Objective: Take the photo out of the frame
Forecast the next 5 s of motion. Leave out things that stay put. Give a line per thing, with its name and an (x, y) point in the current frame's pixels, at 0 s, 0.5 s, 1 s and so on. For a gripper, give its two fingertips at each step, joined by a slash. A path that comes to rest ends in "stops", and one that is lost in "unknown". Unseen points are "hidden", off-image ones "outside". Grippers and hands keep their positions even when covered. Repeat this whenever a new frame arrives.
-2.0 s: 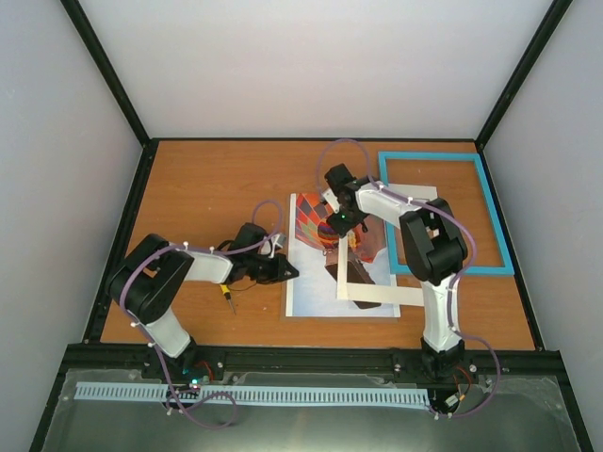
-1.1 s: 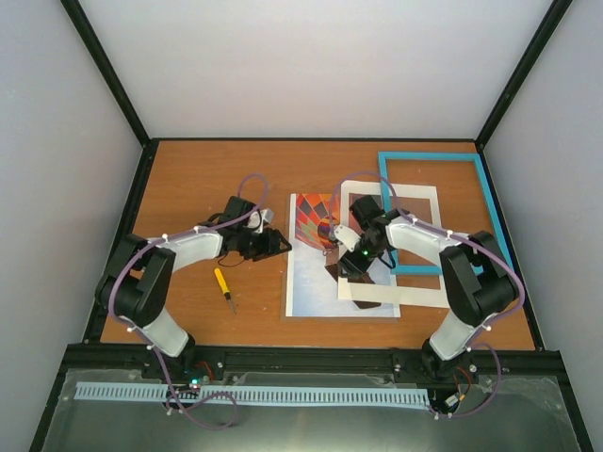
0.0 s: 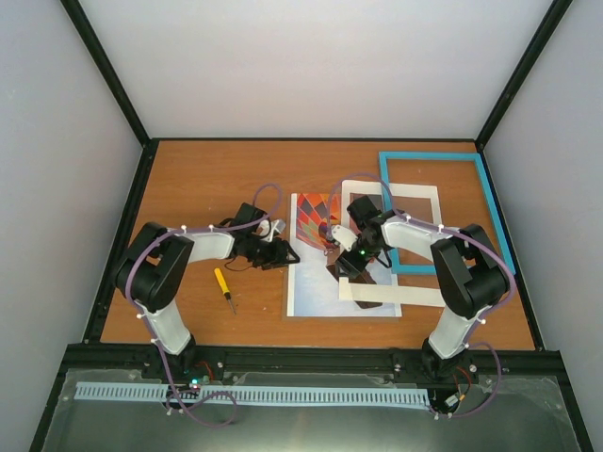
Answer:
robot's left gripper: (289, 264)/(300, 261) (289, 264)/(300, 261) (294, 265)/(305, 262) (288, 275)/(300, 273) (281, 287)/(294, 285) (289, 279)/(301, 277) (288, 282)/(300, 281) (288, 283)/(300, 281) (282, 285)/(295, 282) (278, 274)/(292, 271) (286, 266)/(297, 264)
robot's right gripper: (338, 275)/(347, 261) (337, 274)/(347, 261) (337, 274)/(347, 260) (337, 274)/(347, 260) (341, 273)/(351, 259) (400, 297)/(411, 272) (414, 318)/(412, 287) (403, 312)/(401, 282) (399, 311)/(398, 282) (403, 310)/(400, 281) (398, 307)/(395, 279)

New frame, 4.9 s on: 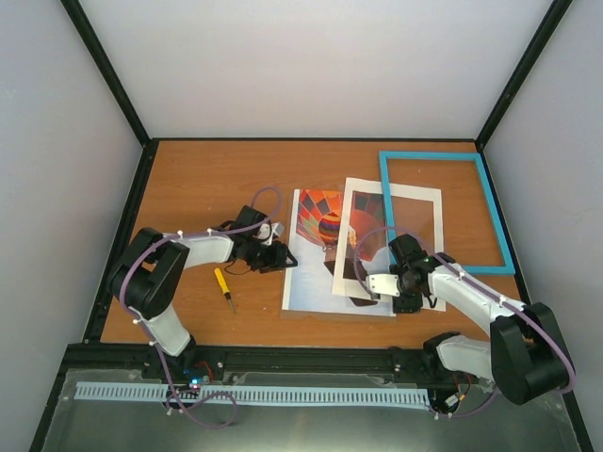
hot air balloon photo: (343, 251) (344, 250) (345, 248) (346, 247) (346, 247) (346, 246) (346, 246) (345, 240) stops
robot's left gripper: (285, 267)/(296, 264) (286, 263)/(297, 261) (289, 257)/(300, 254) (281, 251)/(294, 249) (272, 283)/(285, 280) (275, 288)/(288, 285) (278, 286)/(290, 283) (276, 285)/(289, 281) (273, 269)/(287, 264) (278, 267)/(290, 262) (279, 261)/(289, 257)
robot's right gripper: (399, 307)/(396, 279) (395, 307)/(393, 279) (394, 307)/(393, 280) (384, 293)/(384, 265) (385, 306)/(384, 277) (387, 315)/(383, 286) (385, 313)/(382, 285) (377, 293)/(377, 266) (374, 298)/(375, 272) (373, 302)/(375, 277) (373, 302)/(375, 277)

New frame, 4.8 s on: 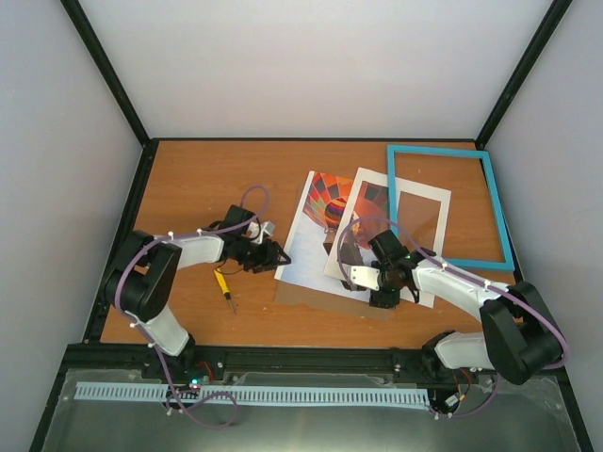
hot air balloon photo: (345, 235) (345, 235) (345, 235) (345, 235) (343, 236) (330, 238) (297, 233) (283, 187) (301, 212) (318, 237) (325, 252)
robot's left gripper: (279, 265)/(290, 261) (284, 259)/(293, 255) (291, 250)/(298, 246) (299, 234)/(304, 230) (302, 227)/(305, 225) (293, 230)/(293, 230) (259, 236)/(259, 236) (265, 174)/(265, 174) (315, 129)/(315, 129) (287, 237)/(287, 237) (286, 249)/(286, 249)
robot's right gripper: (373, 302)/(375, 277) (373, 303)/(375, 277) (373, 303)/(375, 277) (373, 303)/(375, 278) (373, 303)/(375, 278) (372, 287)/(376, 259) (377, 244)/(397, 225) (404, 233)/(431, 223) (433, 204)/(463, 204) (417, 219)/(438, 219) (411, 221)/(431, 220)

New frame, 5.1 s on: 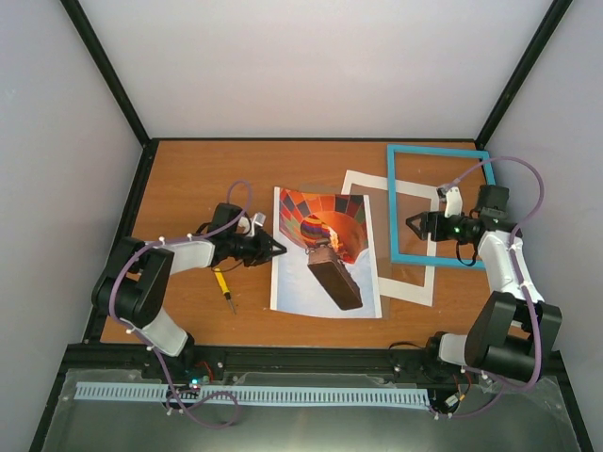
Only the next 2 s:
robot's left gripper: (283, 253)/(286, 251) (267, 261)/(277, 256) (241, 209)/(259, 206) (186, 170)/(224, 163) (176, 172)/(214, 160)
robot's right gripper: (407, 221)/(427, 220) (406, 222)/(425, 220) (414, 210)/(435, 204) (425, 187)/(458, 177) (434, 171)/(471, 168)

